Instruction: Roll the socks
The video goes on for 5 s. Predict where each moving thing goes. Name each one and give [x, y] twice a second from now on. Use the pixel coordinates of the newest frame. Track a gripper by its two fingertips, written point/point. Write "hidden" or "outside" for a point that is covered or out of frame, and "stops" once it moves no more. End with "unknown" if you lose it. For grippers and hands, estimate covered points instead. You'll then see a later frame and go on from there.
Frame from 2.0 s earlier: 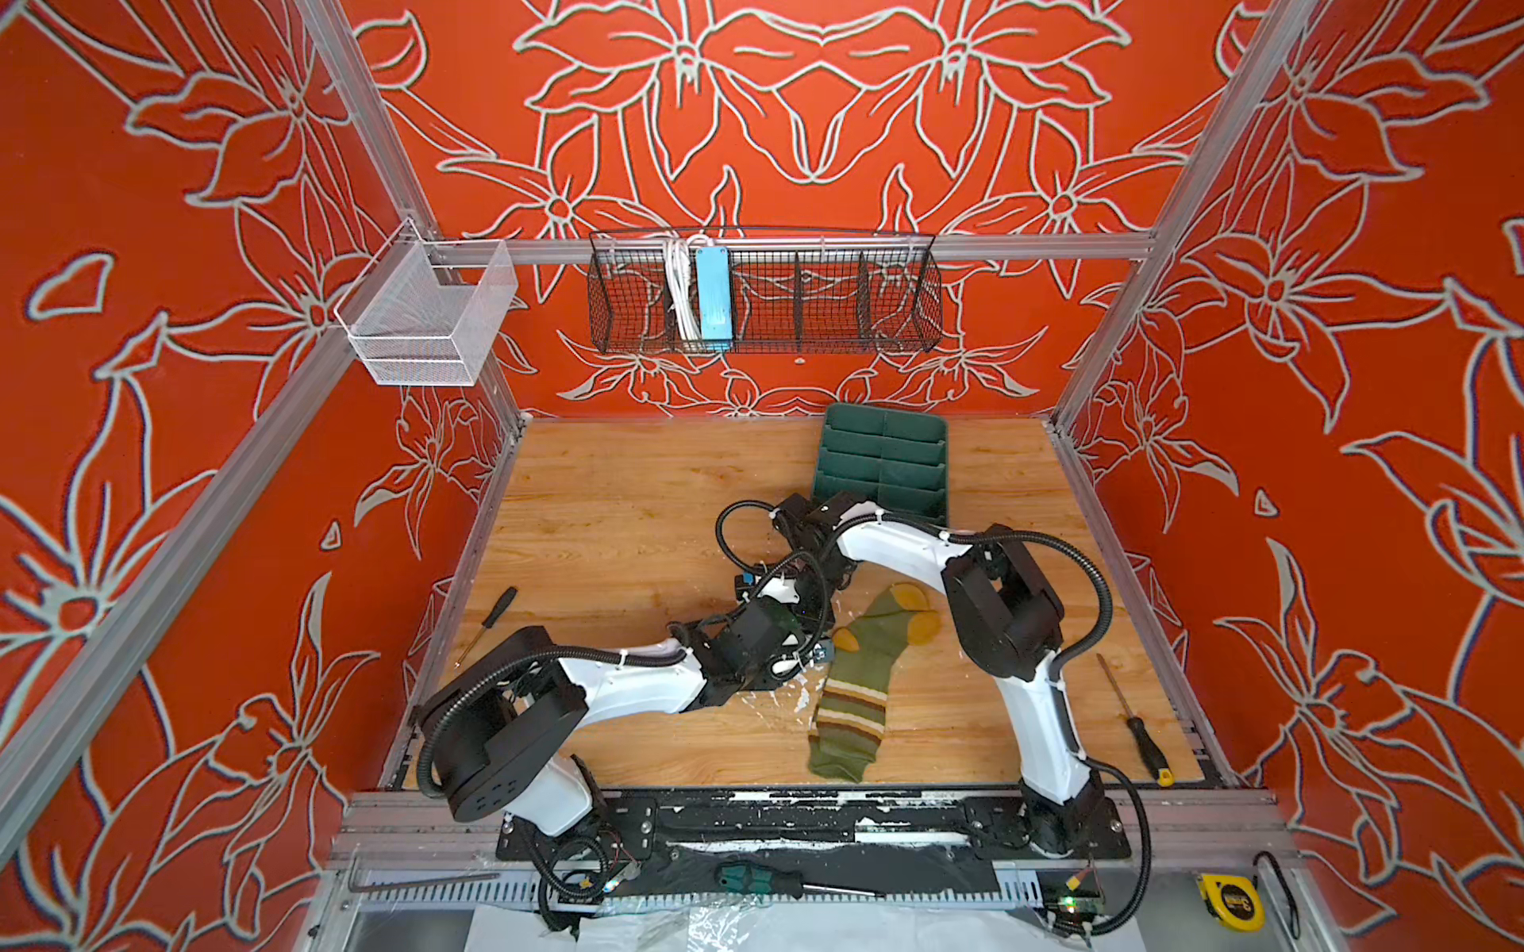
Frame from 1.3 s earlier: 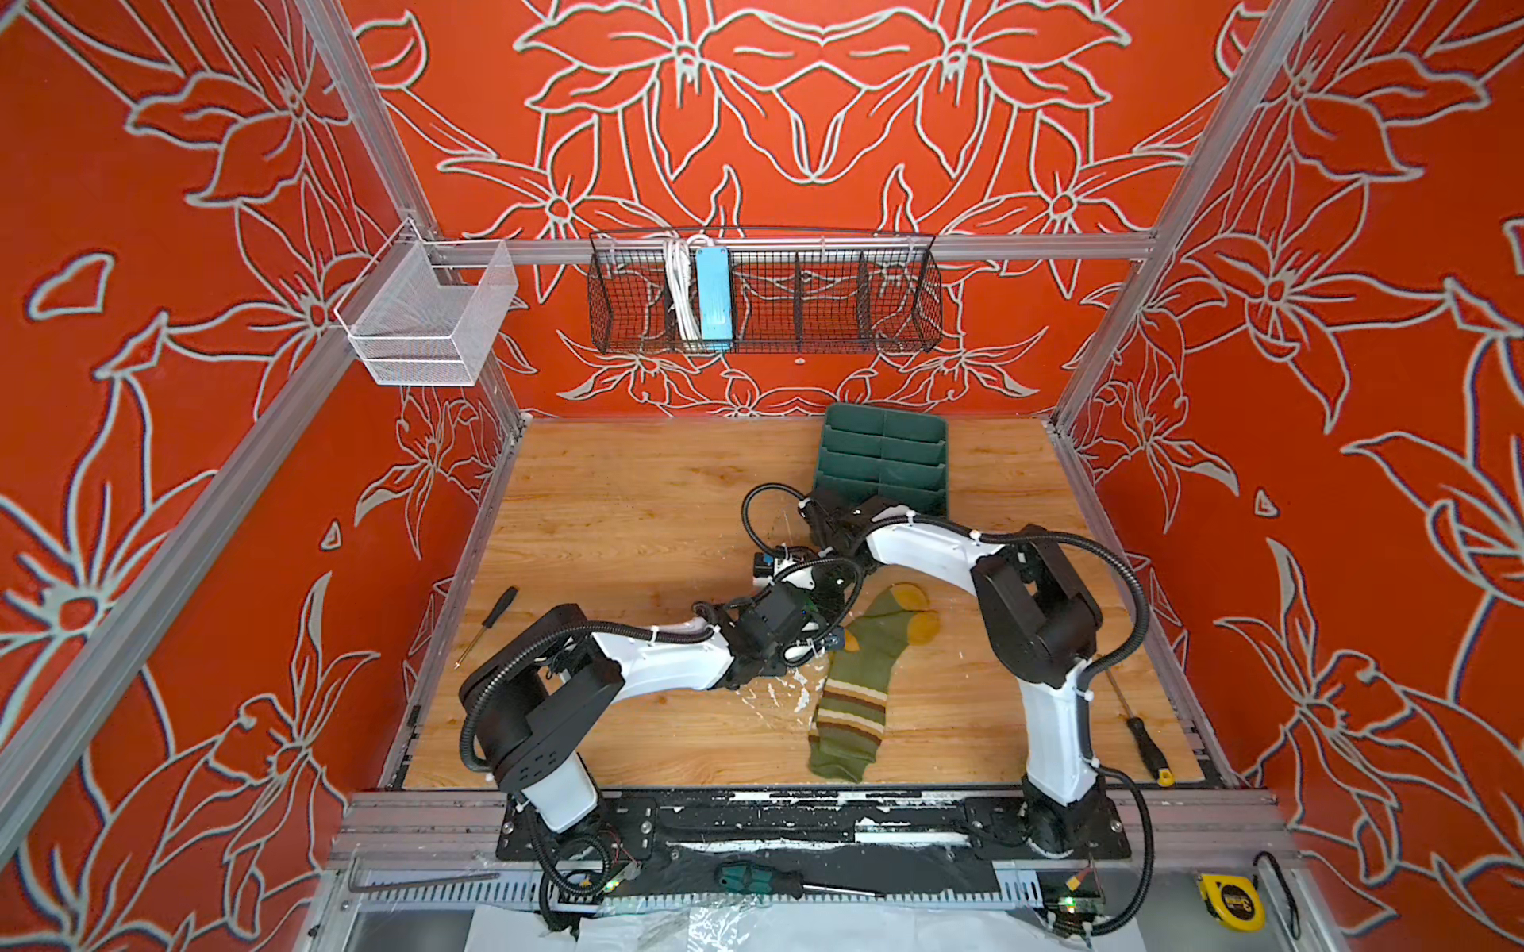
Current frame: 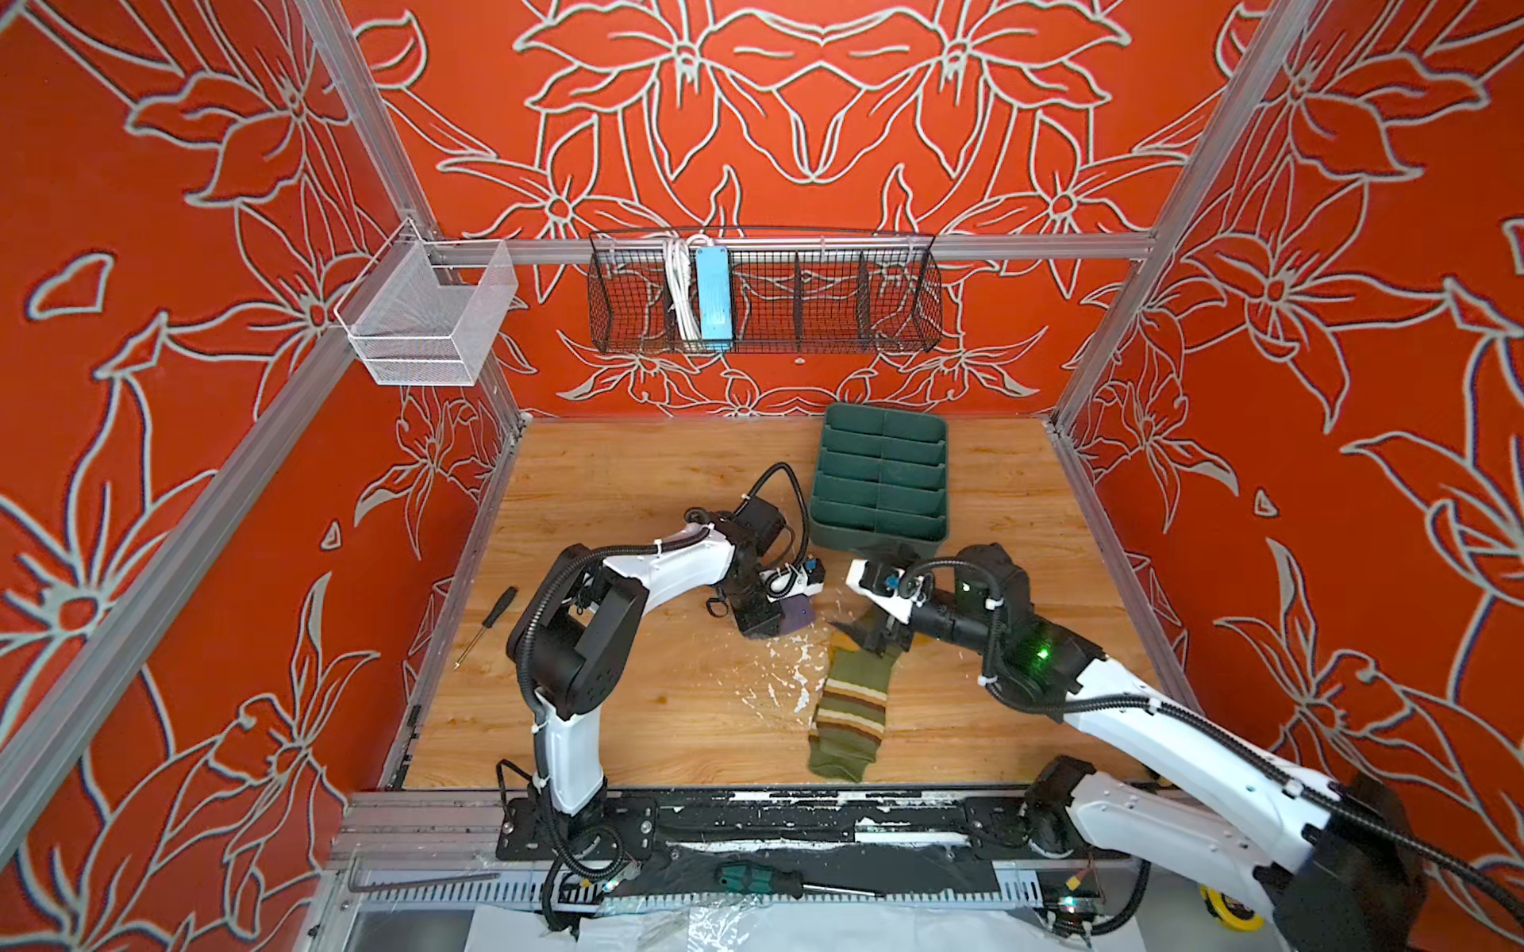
left gripper: [764, 619]/[769, 635] [764, 616]/[771, 633] [764, 616]/[769, 633] [763, 616]/[766, 633] [757, 618]/[757, 635] [729, 599]/[739, 630] [671, 545]/[711, 612] [709, 601]/[729, 675] [760, 650]/[757, 692] [783, 626]/[793, 652] [783, 630]/[785, 660]
right gripper: [857, 650]/[833, 624] [798, 672]/[801, 635] [769, 665]/[782, 630] [758, 661]/[775, 628] [754, 662]/[770, 630] [760, 662]/[770, 631] [780, 652]/[778, 628] [798, 638]/[791, 620] [805, 630]/[795, 616] [814, 626]/[803, 614] [818, 625]/[806, 614]

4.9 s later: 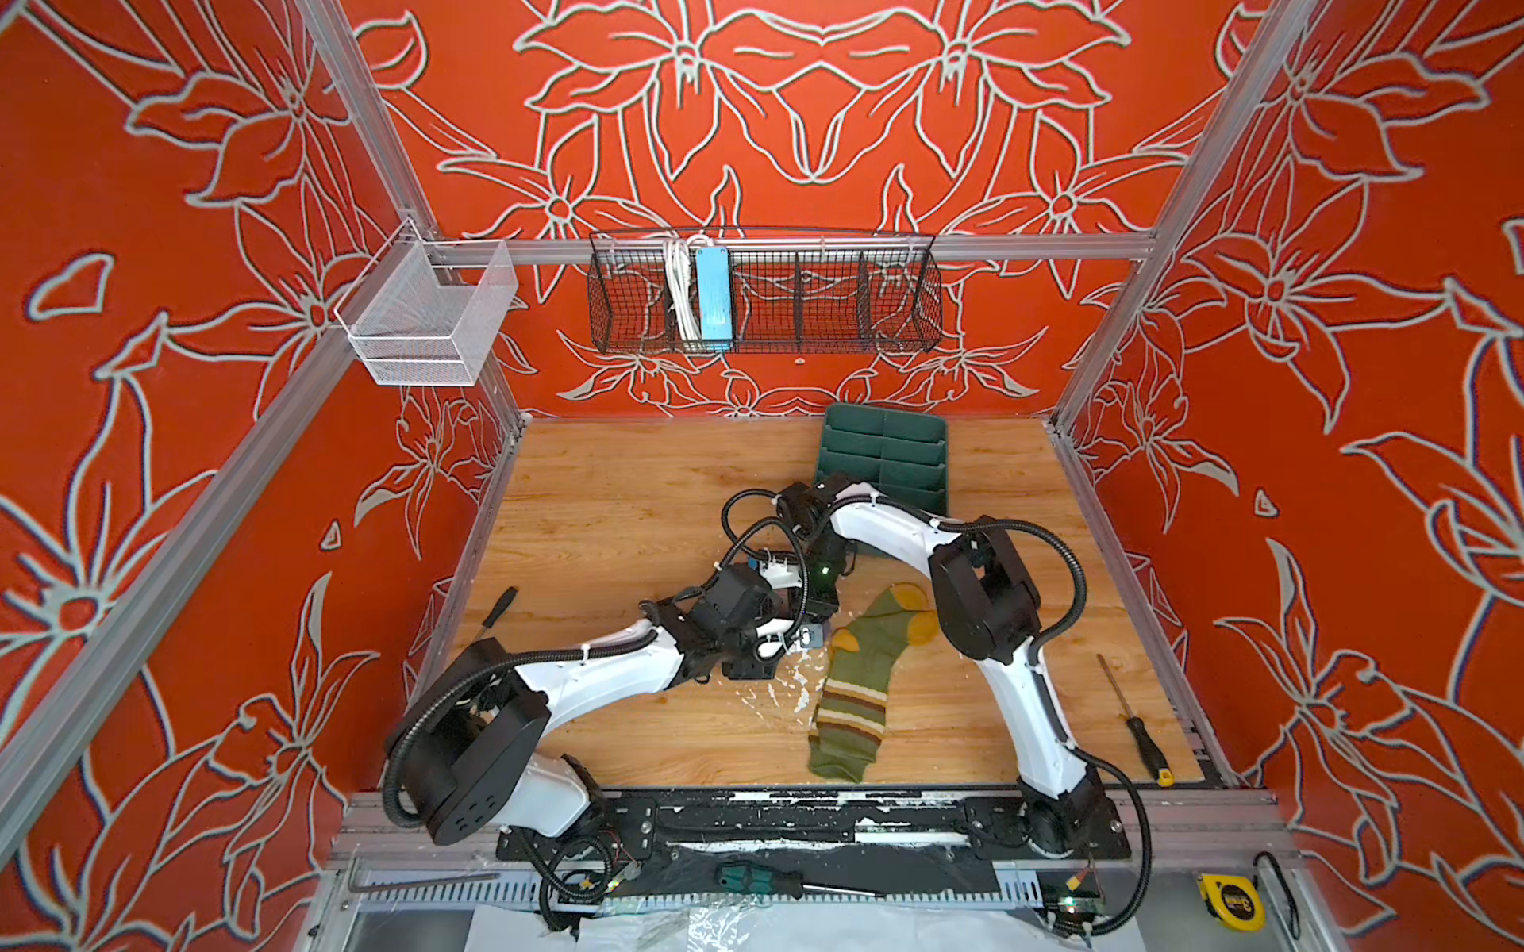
purple rolled sock: [791, 631] [797, 631] hidden hidden [800, 638] [853, 515] [862, 499] [865, 488] [862, 489] [859, 498] [838, 516]
green divided tray: [881, 481] [881, 481] [881, 481] [881, 481] [881, 481] [881, 481] [881, 481] [881, 481] [881, 481] [878, 483] [857, 501]
left gripper: [781, 631]/[783, 662] [794, 622]/[798, 651] [803, 619]/[810, 645] [803, 621]/[810, 647] [800, 626]/[807, 650] [848, 503]/[848, 527] [857, 487]/[856, 511] [860, 477]/[857, 501] [857, 479]/[855, 502] [854, 488]/[851, 509] [831, 509]/[826, 528]
right gripper: [817, 626]/[805, 614] [823, 622]/[811, 612] [826, 619]/[814, 609] [836, 628]/[824, 616] [900, 602]/[872, 585] [1000, 513]/[993, 485] [958, 500]/[952, 481] [938, 490]/[933, 476] [941, 491]/[937, 477] [941, 498]/[936, 484] [926, 502]/[922, 488]

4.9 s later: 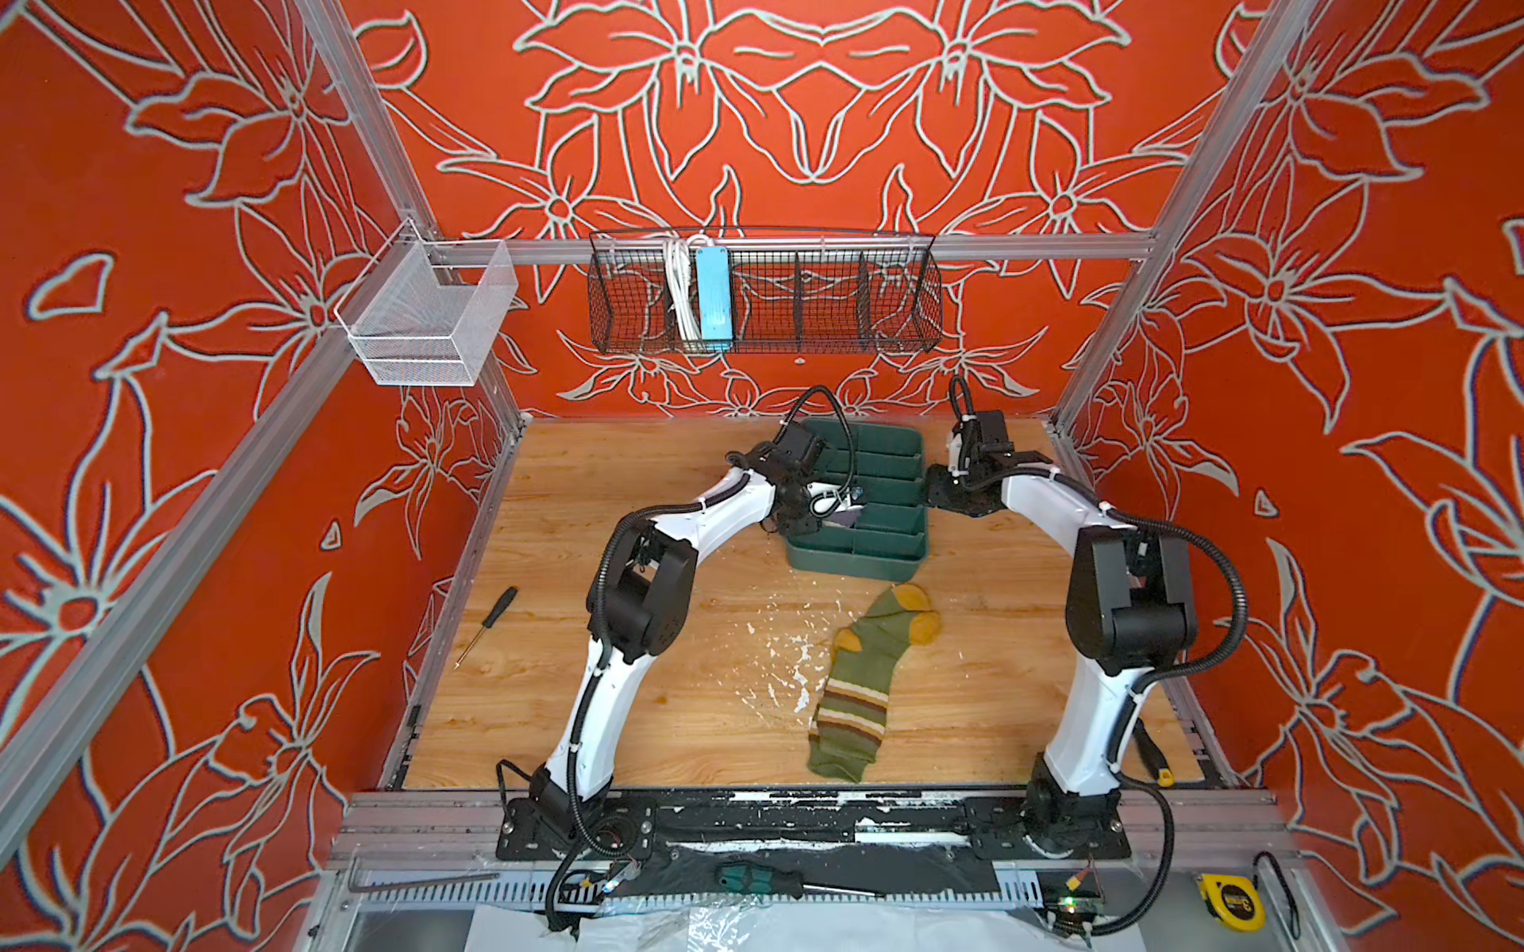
purple rolled sock: [841, 514] [824, 531] [804, 534] [795, 542] [786, 547] [741, 541] [677, 514] [672, 515] stops
green divided tray: [860, 500] [841, 512] [829, 513] [824, 519] [816, 521] [772, 515] [712, 495] [705, 495] stops
left gripper: [833, 507]/[829, 526] [814, 521]/[807, 543] [805, 524]/[789, 544] [802, 533]/[781, 552] [783, 502]/[769, 532] [744, 532]/[730, 578] [714, 557]/[701, 625] [763, 623]/[746, 680] [812, 688]/[791, 735] [837, 708]/[818, 748] [843, 707]/[826, 747]
right gripper: [929, 502]/[924, 488] [910, 502]/[907, 488] [895, 504]/[891, 490] [887, 505]/[882, 490] [874, 508]/[869, 493] [833, 511]/[826, 497] [795, 512]/[788, 496] [852, 569]/[845, 550] [908, 627]/[901, 604] [920, 641]/[915, 620] [917, 618]/[908, 597]

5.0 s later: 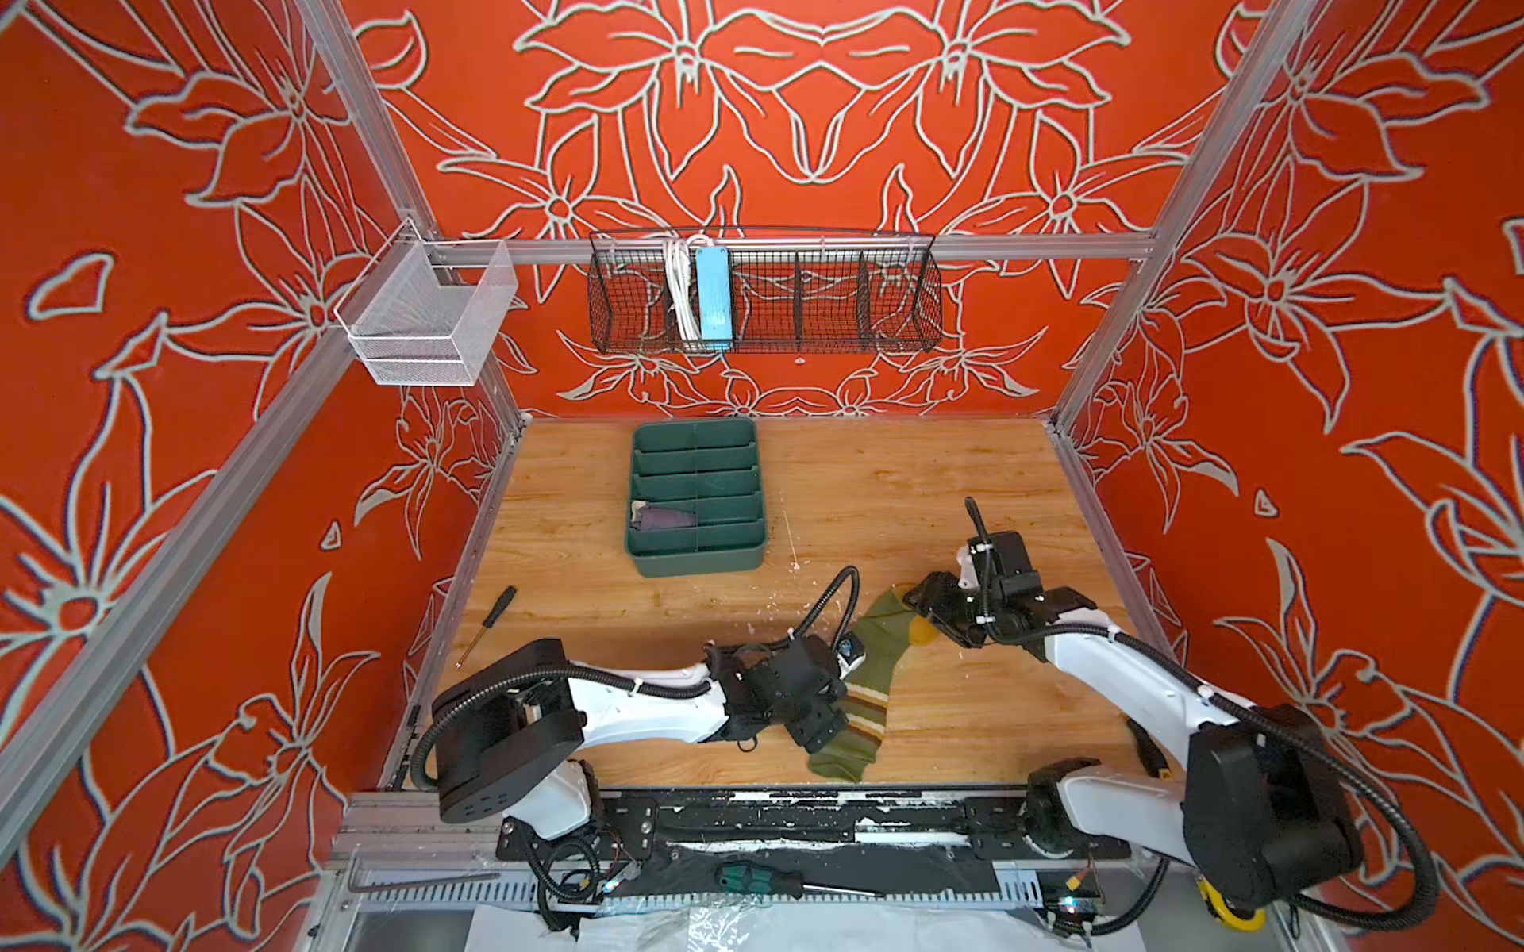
olive striped sock: [867, 676] [867, 676] [867, 676] [867, 676] [867, 676] [867, 676] [867, 667] [869, 635] [866, 626] stops
left gripper: [843, 707]/[826, 747] [853, 719]/[836, 759] [852, 719]/[835, 759] [850, 719]/[834, 759] [850, 708]/[833, 747] [856, 697]/[840, 737] [857, 689]/[840, 729] [857, 666]/[836, 707] [842, 649]/[831, 689] [822, 634]/[825, 673] [803, 619]/[819, 657]
right gripper: [917, 616]/[907, 595] [922, 638]/[917, 619] [907, 620]/[901, 603] [907, 592]/[896, 571] [942, 600]/[924, 573] [921, 623]/[908, 603] [893, 578]/[881, 562] [865, 543]/[853, 526] [854, 563]/[844, 547] [847, 597]/[840, 582] [841, 631]/[836, 616]

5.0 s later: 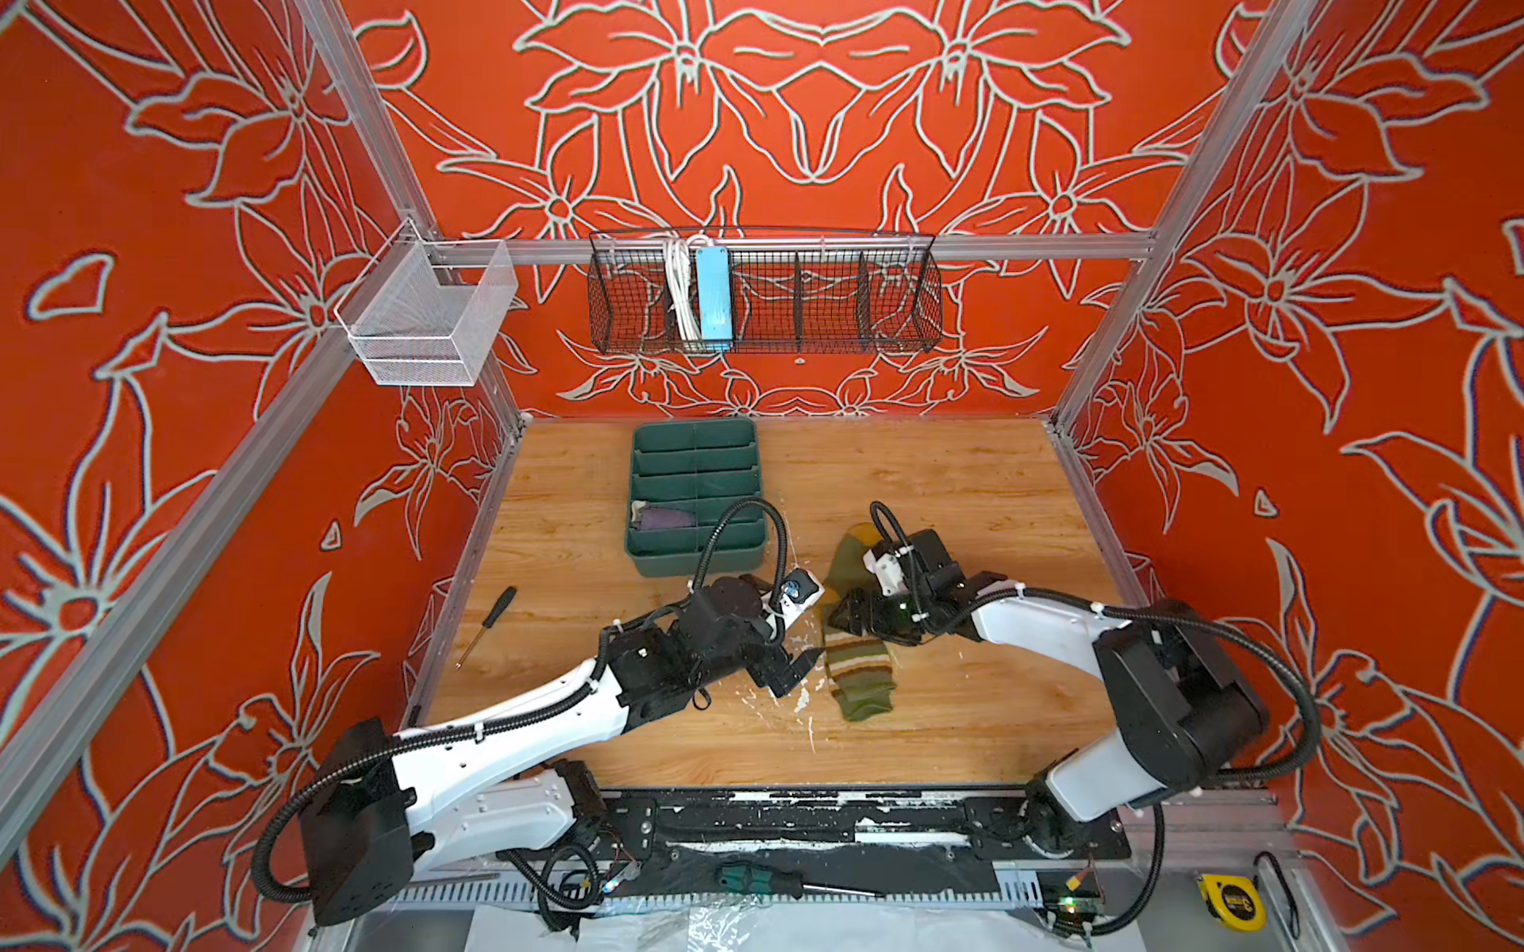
olive striped sock: [857, 621] [844, 610] [831, 600] stops
left gripper: [803, 619]/[819, 657] [818, 637]/[822, 673] [833, 656]/[826, 689] [823, 643]/[822, 673] [808, 623]/[816, 648] [792, 607]/[809, 630] [777, 608]/[796, 641] [764, 612]/[784, 655] [763, 627]/[775, 680] [758, 627]/[771, 689] [758, 599]/[773, 679]
right gripper: [841, 631]/[836, 616] [873, 633]/[865, 618] [905, 635]/[894, 619] [888, 647]/[879, 631] [858, 662]/[852, 645] [838, 672]/[834, 653] [863, 662]/[847, 633] [878, 660]/[854, 623] [848, 687]/[839, 656] [827, 693]/[825, 667] [848, 692]/[839, 668]

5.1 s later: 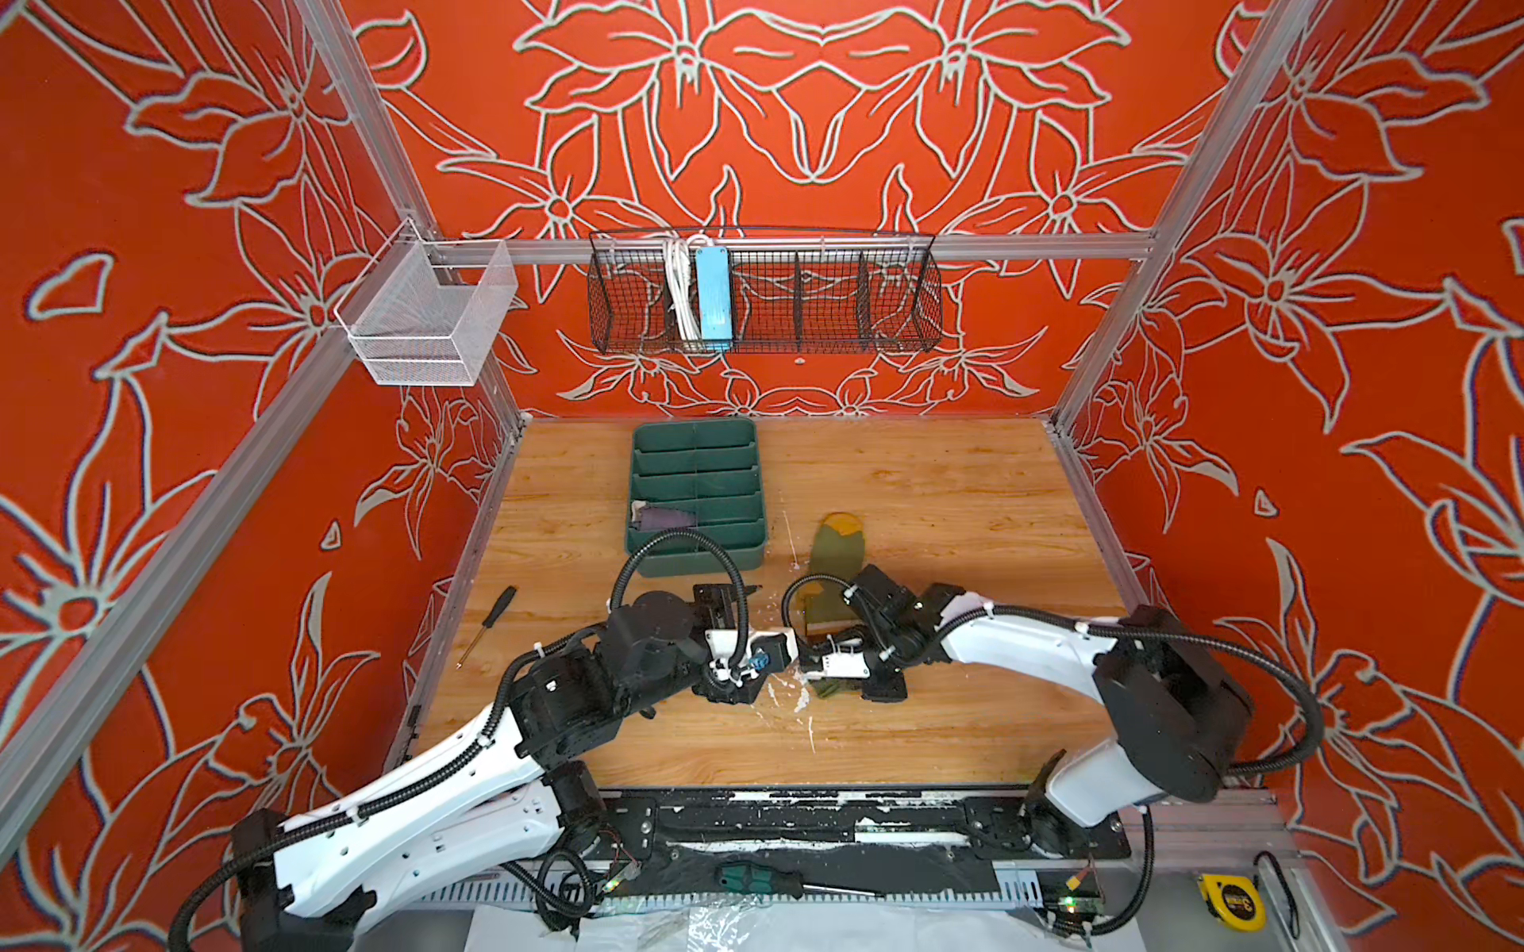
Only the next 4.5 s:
left gripper: [760, 590]/[774, 676] [803, 674]/[812, 739] [838, 675]/[852, 719] [837, 664]/[851, 692] [844, 662]/[858, 689] [850, 662]/[862, 688] [832, 674]/[834, 696] [818, 673]/[818, 691] stops
right gripper: [857, 693]/[845, 669] [858, 678]/[850, 661] [865, 671]/[855, 657] [867, 669]/[857, 654] [871, 669]/[861, 654] [876, 669]/[867, 654] [925, 638]/[910, 613] [931, 661]/[914, 609] [863, 719]/[862, 668] [818, 721]/[825, 688]

